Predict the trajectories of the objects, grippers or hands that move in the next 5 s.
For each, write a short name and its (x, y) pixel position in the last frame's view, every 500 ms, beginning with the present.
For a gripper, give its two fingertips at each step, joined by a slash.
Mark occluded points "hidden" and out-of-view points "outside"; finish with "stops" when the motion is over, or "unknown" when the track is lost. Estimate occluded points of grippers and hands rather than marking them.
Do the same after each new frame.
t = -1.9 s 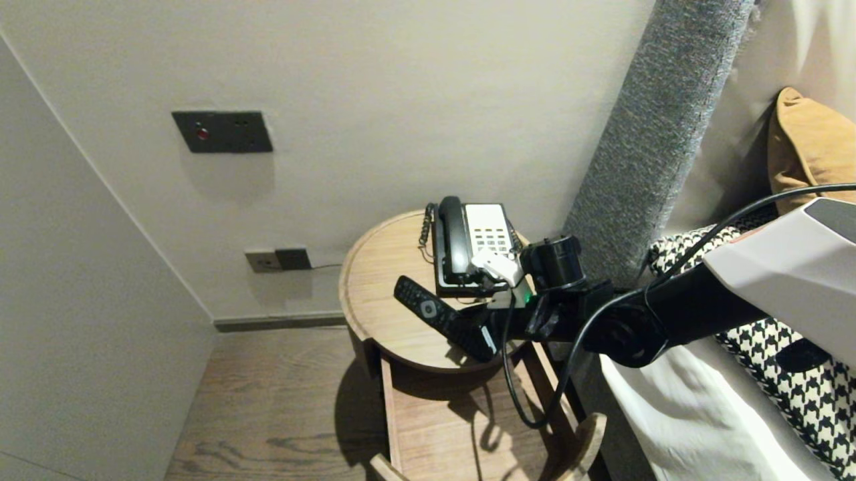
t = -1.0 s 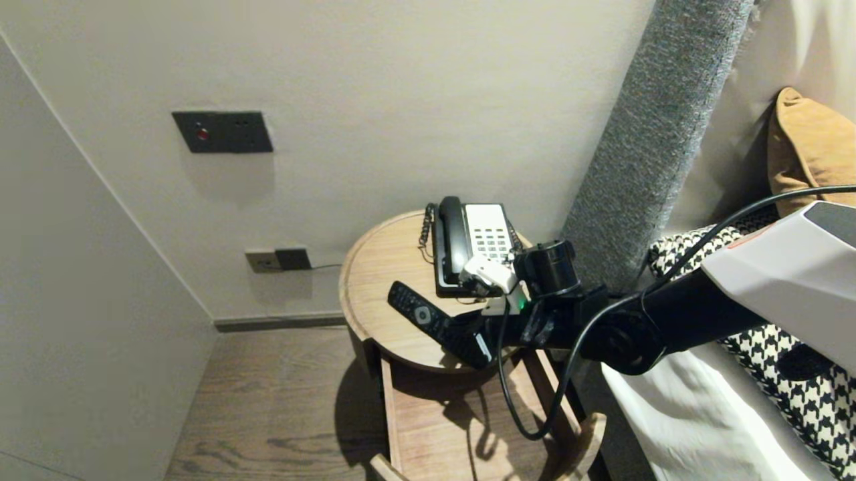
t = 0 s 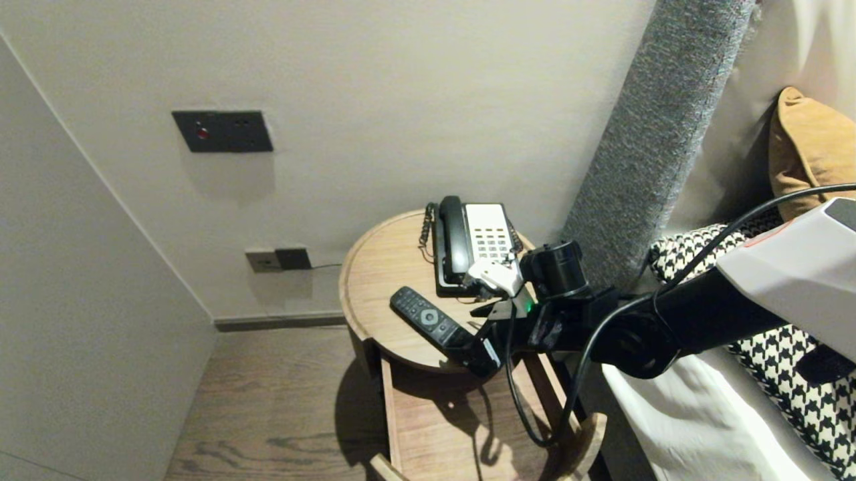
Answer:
curved wooden drawer: (476, 432) (476, 432) (476, 432) (476, 432) (476, 432) (476, 432) (476, 432) (476, 431) (472, 420) (465, 392) (457, 367)
robot's right gripper: (446, 348)/(473, 313) (465, 335)/(486, 309) (520, 315)/(522, 314) (602, 319)/(604, 318) (648, 375)/(650, 374) (648, 441)/(650, 440) outside outside (579, 459)/(580, 458) (559, 418)/(561, 417) (540, 388)/(542, 387)

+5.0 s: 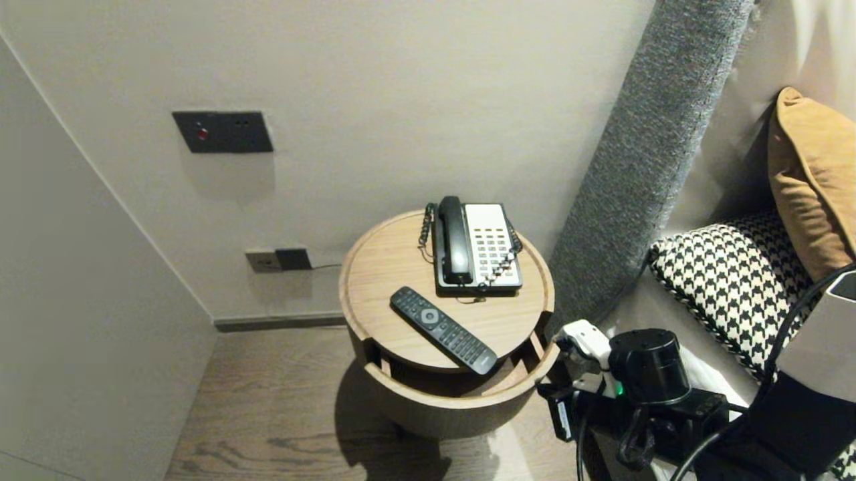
curved wooden drawer: (457, 367) (452, 353) (449, 345) stops
robot's right gripper: (540, 388)/(542, 387) (530, 371)/(532, 371) (528, 361)/(529, 361) (536, 377)/(538, 376) (561, 386)/(563, 385) (634, 364)/(637, 364) (763, 395)/(766, 395) (829, 461)/(832, 461) outside outside outside

